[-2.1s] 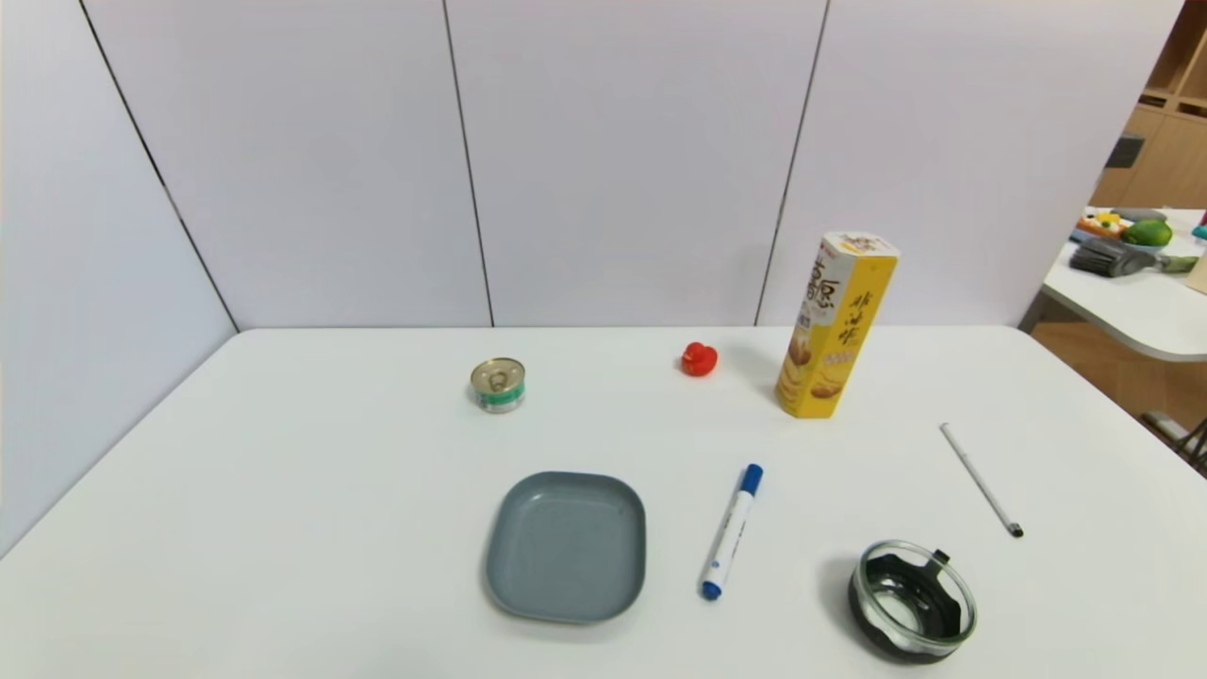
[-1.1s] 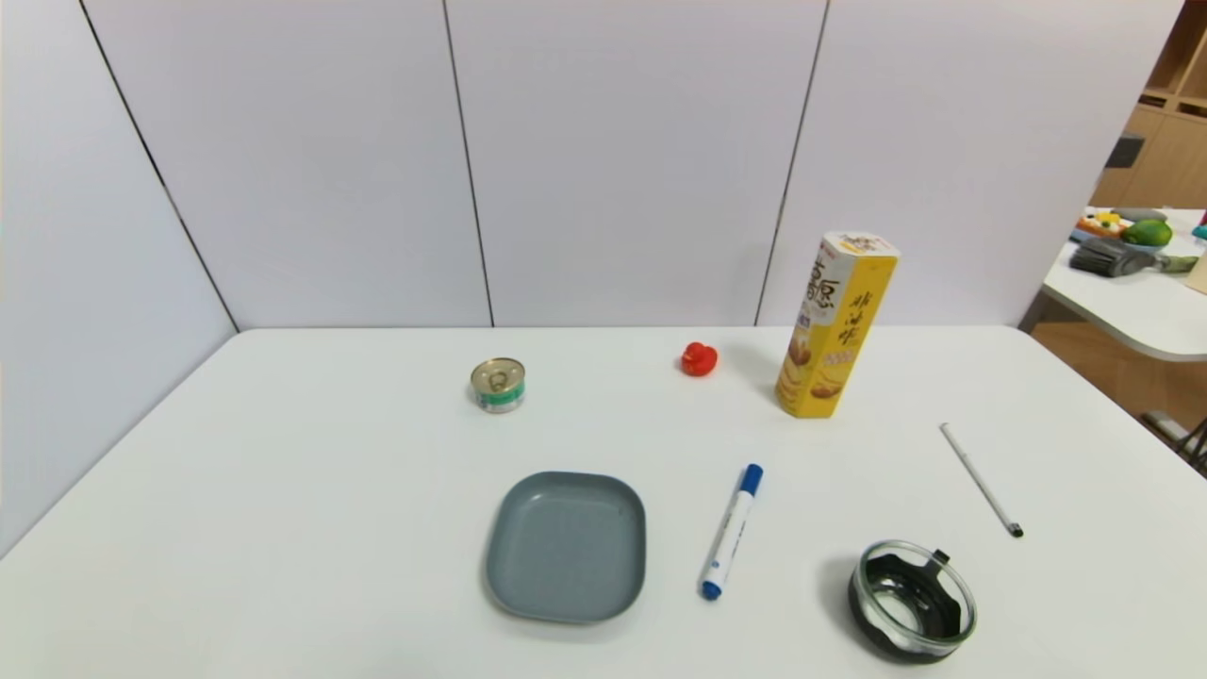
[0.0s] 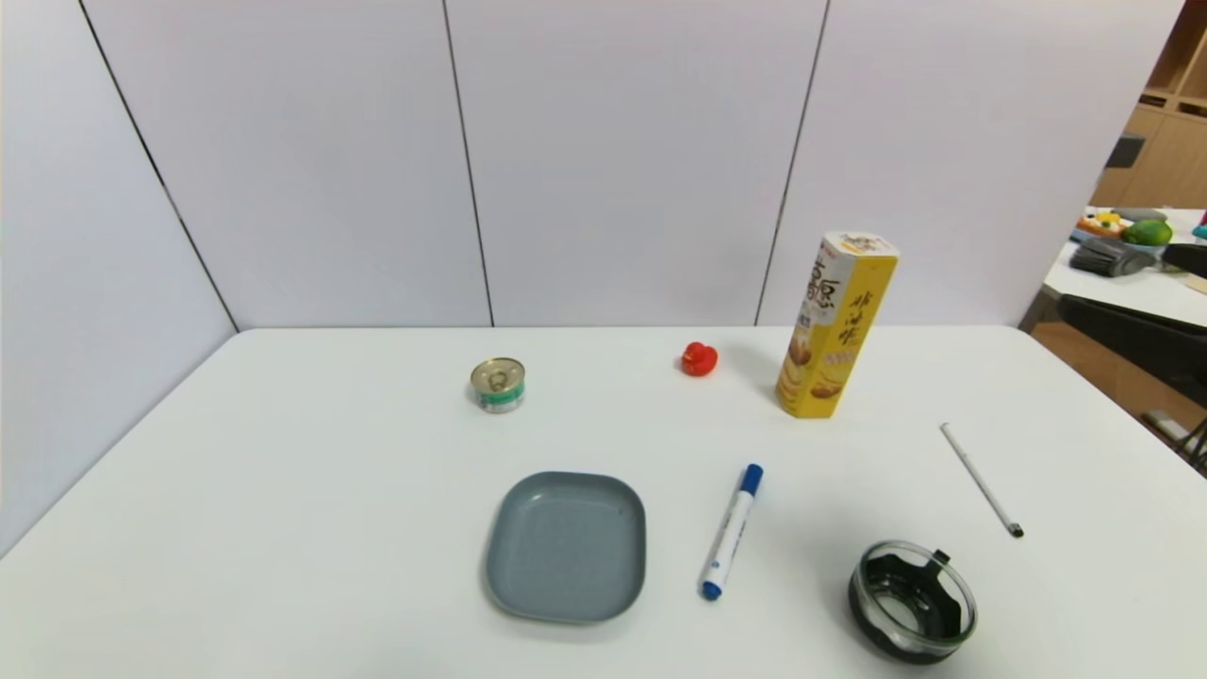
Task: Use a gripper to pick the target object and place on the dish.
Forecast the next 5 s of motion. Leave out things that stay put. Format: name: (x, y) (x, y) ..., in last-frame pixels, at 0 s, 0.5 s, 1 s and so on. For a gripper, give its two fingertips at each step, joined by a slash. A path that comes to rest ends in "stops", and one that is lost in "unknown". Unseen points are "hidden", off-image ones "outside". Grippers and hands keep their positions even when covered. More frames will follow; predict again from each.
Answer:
robot's right gripper: (1044, 302)/(1149, 255) (872, 302)/(959, 269) (842, 327)/(922, 301) (824, 335)/(900, 324) (808, 346)/(880, 336) (792, 351)/(862, 344) (776, 343)/(844, 339) (774, 334)/(842, 332) (777, 327)/(845, 327) (784, 328)/(834, 328) (794, 328)/(825, 328)

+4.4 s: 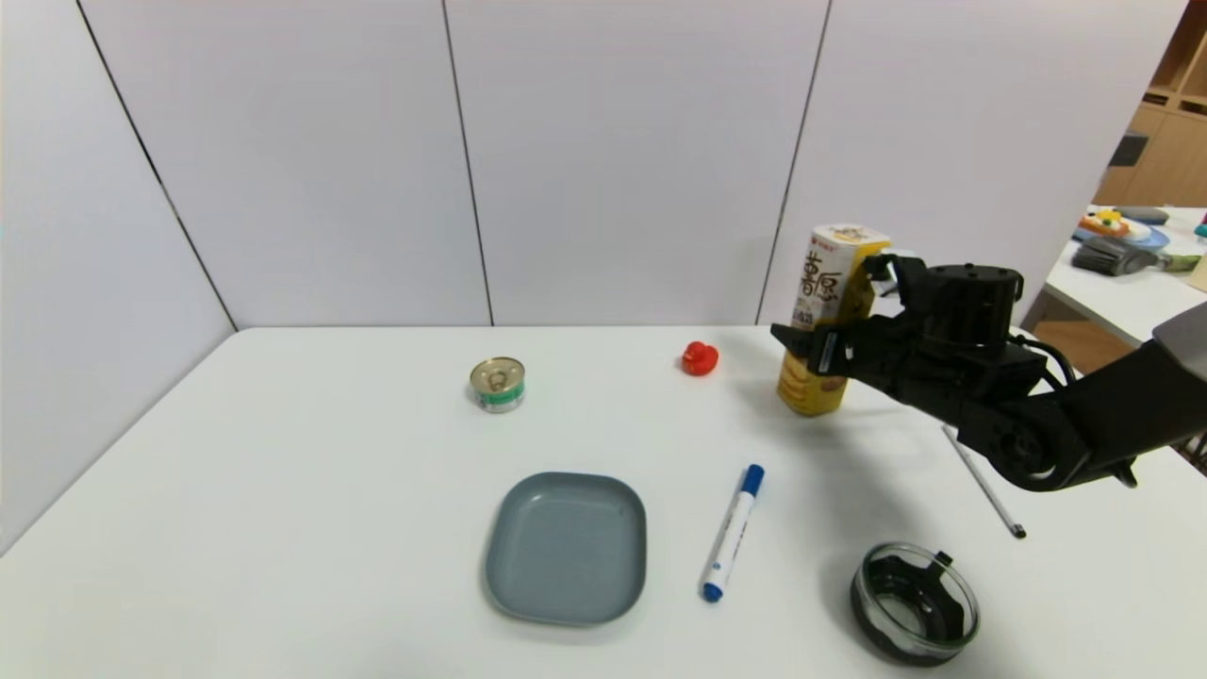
yellow potato chip box: (830, 321) (831, 315) (834, 303) (834, 271) (775, 302) (684, 388) (621, 405) (573, 427) (553, 455) (560, 453) (553, 464)
robot's right gripper: (778, 328)/(839, 328) (794, 328)/(825, 328) (798, 316)/(830, 314) (789, 288)/(825, 278) (713, 351)/(750, 322) (631, 463)/(668, 417) (581, 441)/(618, 404) (528, 451)/(566, 422) (522, 488)/(558, 459) (535, 487)/(569, 461) (526, 502)/(586, 453)

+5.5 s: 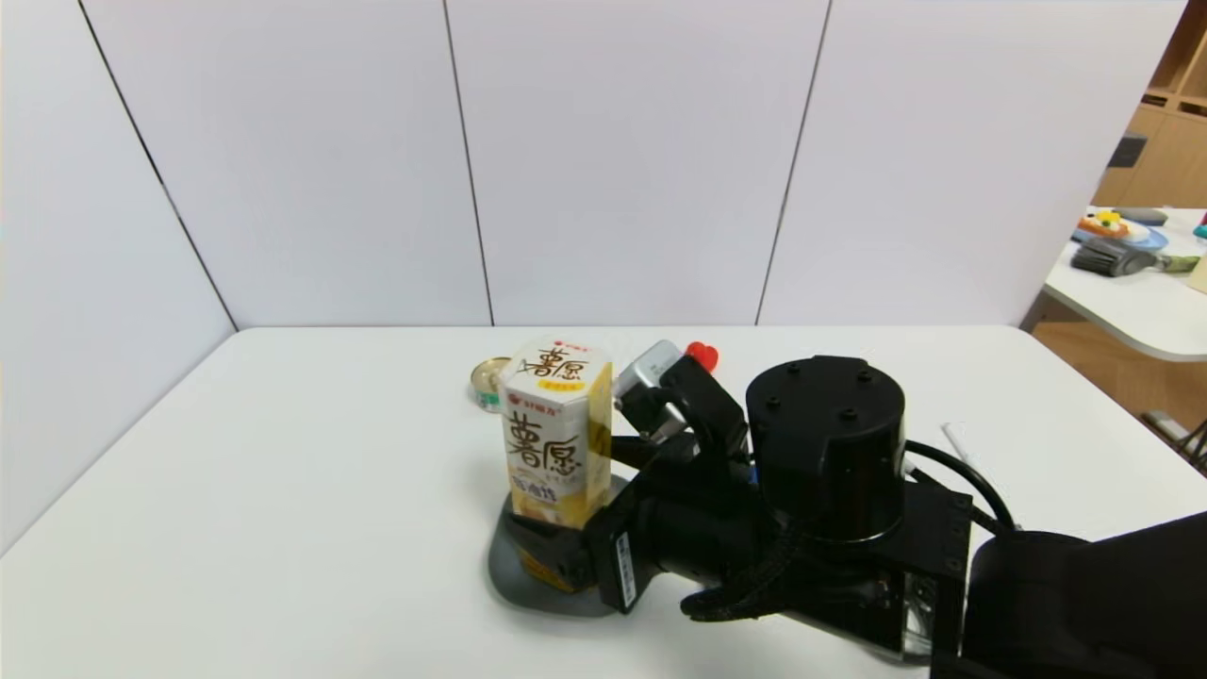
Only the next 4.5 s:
robot's right gripper: (514, 513)/(592, 443) (582, 499)/(667, 415) (818, 264)/(905, 216) (1170, 154)/outside outside outside outside outside stops

